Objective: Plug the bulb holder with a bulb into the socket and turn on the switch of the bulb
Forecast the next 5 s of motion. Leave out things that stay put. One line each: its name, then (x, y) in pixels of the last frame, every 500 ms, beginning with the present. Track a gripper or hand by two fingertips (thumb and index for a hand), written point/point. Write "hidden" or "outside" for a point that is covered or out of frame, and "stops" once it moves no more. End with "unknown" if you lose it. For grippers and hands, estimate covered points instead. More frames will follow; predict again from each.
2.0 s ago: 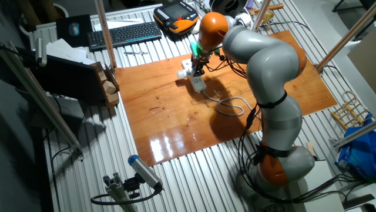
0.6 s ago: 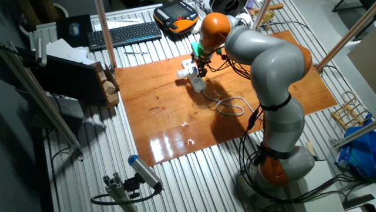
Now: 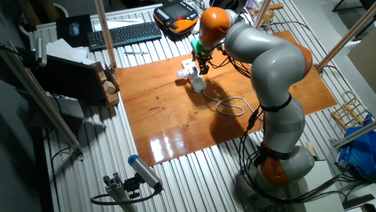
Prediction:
gripper: (194, 61)/(200, 74) (196, 63)/(202, 72) (198, 66)/(200, 70) (200, 69)/(200, 69) (199, 70)/(199, 70) (198, 72)/(198, 72) stops

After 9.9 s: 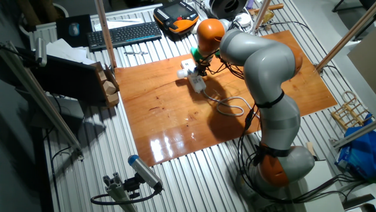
gripper: (198, 75)/(198, 75) (198, 74)/(198, 74) (199, 69)/(199, 69) (198, 66)/(198, 66) (195, 68)/(195, 68) (195, 70)/(195, 70) stops

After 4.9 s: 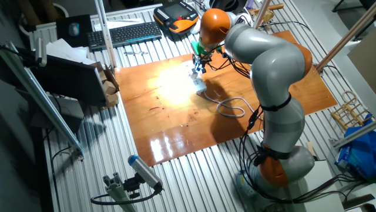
human hand: outside outside outside outside outside (140, 8)/(138, 15) (149, 18)/(149, 26) stops
gripper: (195, 72)/(195, 72) (195, 73)/(195, 73) (195, 70)/(195, 70) (198, 67)/(198, 67) (202, 63)/(202, 63) (203, 63)/(203, 63) stops

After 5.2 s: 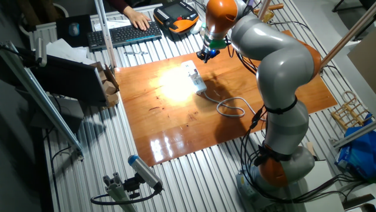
gripper: (204, 62)/(204, 62) (205, 62)/(205, 62) (204, 62)/(204, 62) (204, 62)/(204, 62) (204, 62)/(204, 62) (204, 62)/(204, 62) (204, 62)/(204, 62) (204, 62)/(204, 62) (207, 69)/(207, 69) (210, 77)/(210, 77) (212, 82)/(212, 82)

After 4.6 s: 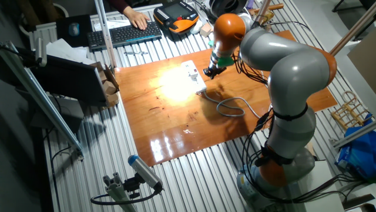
gripper: (211, 79)/(211, 79) (212, 82)/(212, 82) (212, 82)/(212, 82) (212, 83)/(212, 83) (213, 82)/(213, 82) (215, 79)/(215, 79) (216, 77)/(216, 77) (216, 77)/(216, 77) (216, 77)/(216, 77) (219, 73)/(219, 73) (220, 73)/(220, 73)

